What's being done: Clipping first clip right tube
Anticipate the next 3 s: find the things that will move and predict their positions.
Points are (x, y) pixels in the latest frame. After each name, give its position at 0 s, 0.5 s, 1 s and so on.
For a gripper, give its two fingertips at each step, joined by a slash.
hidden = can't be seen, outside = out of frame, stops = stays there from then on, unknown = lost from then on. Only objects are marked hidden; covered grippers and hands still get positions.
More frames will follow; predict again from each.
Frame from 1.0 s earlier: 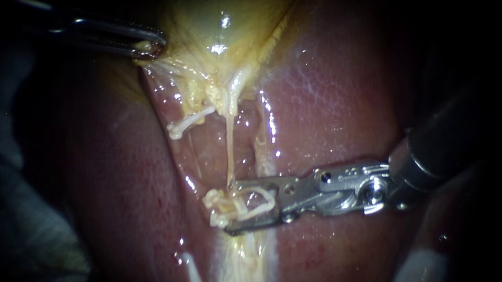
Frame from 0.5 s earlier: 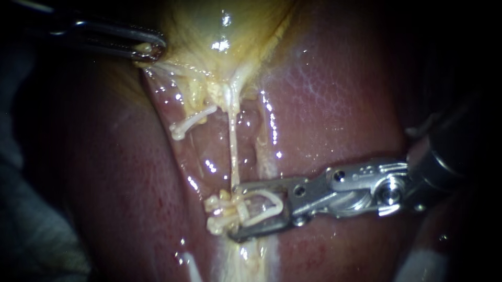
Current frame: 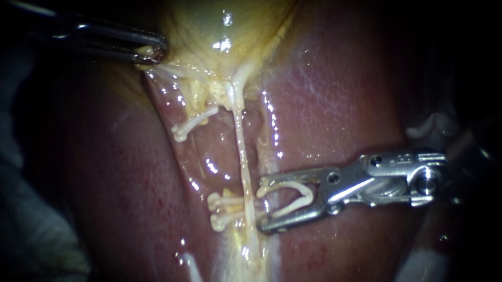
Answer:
white surgical clip: (288, 199) (277, 197) (267, 195) (259, 199) (258, 210) (256, 213) (253, 215)
right gripper: (260, 182)/(260, 229) (251, 181)/(249, 224) (243, 179)/(239, 220) (235, 185)/(231, 224) (230, 196)/(227, 236) (226, 205)/(224, 236) (222, 212)/(221, 231)

